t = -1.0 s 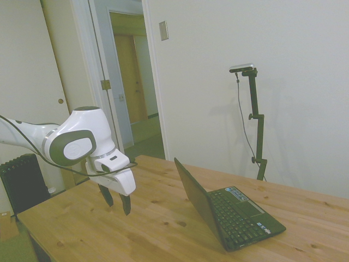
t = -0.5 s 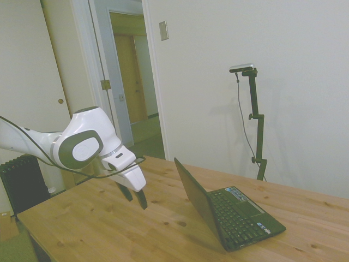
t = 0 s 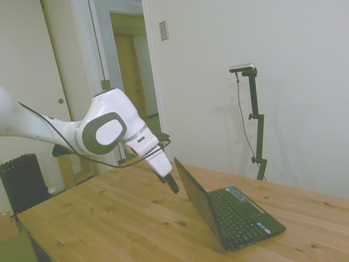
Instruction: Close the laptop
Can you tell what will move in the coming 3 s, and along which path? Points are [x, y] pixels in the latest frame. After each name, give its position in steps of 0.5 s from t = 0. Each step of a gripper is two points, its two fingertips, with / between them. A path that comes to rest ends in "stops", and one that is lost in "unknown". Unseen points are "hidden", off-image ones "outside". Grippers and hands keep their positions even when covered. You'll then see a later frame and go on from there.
black laptop: [226, 211] [226, 211] [226, 211] [227, 211] [230, 210] [232, 209] [233, 209]
gripper: [176, 190]/[165, 180] [185, 189]/[176, 178] [187, 189]/[180, 180] [188, 184]/[185, 180] [198, 185]/[197, 184] [223, 192]/[223, 192] [248, 208]/[248, 208]

